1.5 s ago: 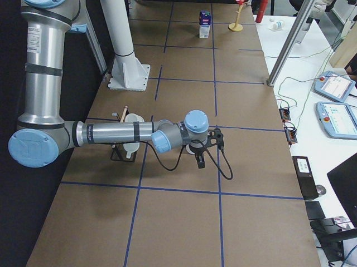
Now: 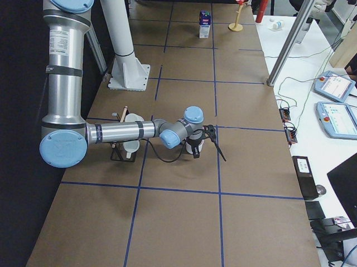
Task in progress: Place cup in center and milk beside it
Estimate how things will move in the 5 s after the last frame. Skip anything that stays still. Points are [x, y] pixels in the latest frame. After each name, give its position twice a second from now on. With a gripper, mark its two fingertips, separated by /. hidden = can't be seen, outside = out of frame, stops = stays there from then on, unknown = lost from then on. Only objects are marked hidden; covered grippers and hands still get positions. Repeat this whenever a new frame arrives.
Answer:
white mug with black handle: [194, 146] [199, 133] [203, 118] [206, 98] [209, 81] [208, 79] stops
left gripper: [196, 157]/[196, 151] [203, 142]/[202, 138] [208, 125]/[207, 122] [209, 104]/[208, 101] [210, 86]/[210, 82] [216, 87]/[217, 83] [222, 89]/[223, 84] [228, 101]/[230, 97] [226, 140]/[231, 135] [209, 182]/[213, 177] [204, 188]/[208, 183]

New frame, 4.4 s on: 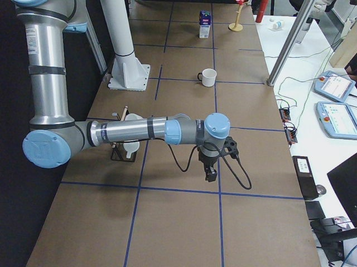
blue and white milk carton: [205, 24] [205, 24] [205, 24] [205, 25] [206, 25] [207, 36] [208, 49] [208, 55] [207, 60] [207, 63] [207, 63]
left gripper: [210, 181]/[214, 176] [204, 187]/[208, 182] [200, 191]/[204, 186] [200, 192]/[203, 187] [199, 192]/[203, 187] [199, 192]/[202, 187] [199, 193]/[202, 187] [199, 193]/[202, 187] [199, 193]/[202, 187] [198, 193]/[201, 188] [195, 195]/[198, 188]
right gripper: outside outside [209, 11]/[209, 7] [208, 14]/[208, 10] [208, 15]/[208, 12] [209, 26]/[209, 22] [211, 39]/[211, 35] [210, 46]/[210, 42] [210, 52]/[210, 48] [211, 51]/[211, 47] [216, 39]/[216, 35]

